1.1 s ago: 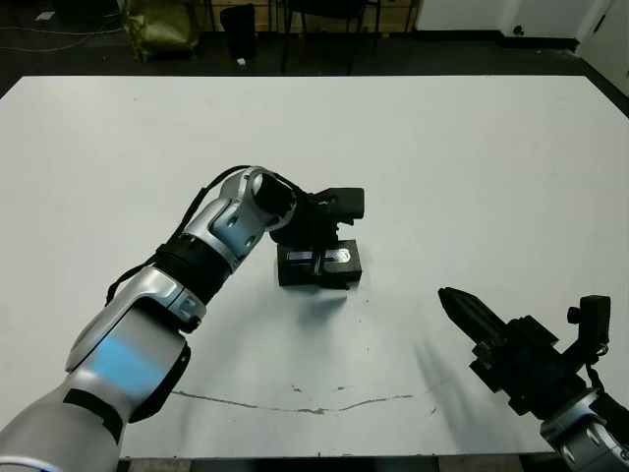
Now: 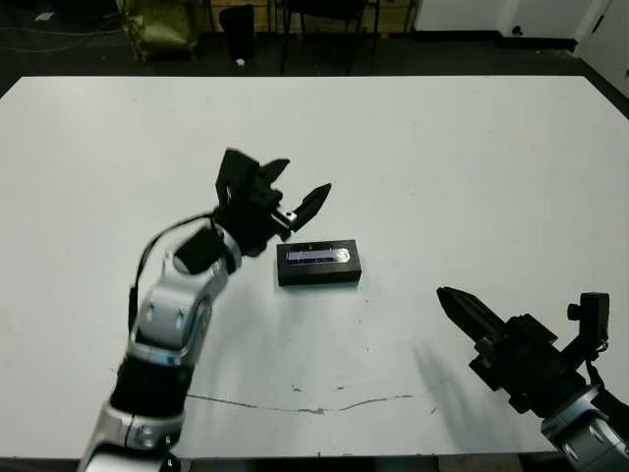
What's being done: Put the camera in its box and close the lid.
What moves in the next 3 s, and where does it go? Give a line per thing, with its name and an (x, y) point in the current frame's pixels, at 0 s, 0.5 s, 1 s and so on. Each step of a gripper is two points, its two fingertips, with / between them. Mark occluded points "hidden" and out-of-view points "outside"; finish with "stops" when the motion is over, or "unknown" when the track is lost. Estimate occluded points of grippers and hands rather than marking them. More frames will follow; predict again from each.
left gripper: (289, 160)/(330, 184) (310, 199)/(317, 201) (313, 240)/(319, 243) (313, 250)/(319, 253) (292, 234)/(298, 237) (139, 182)/(146, 182) (68, 230)/(78, 228)
right gripper: (437, 290)/(444, 287) (434, 290)/(441, 287) (433, 292)/(440, 288) (431, 293)/(438, 290) (434, 290)/(440, 287) (449, 265)/(455, 263) (468, 231)/(478, 230)

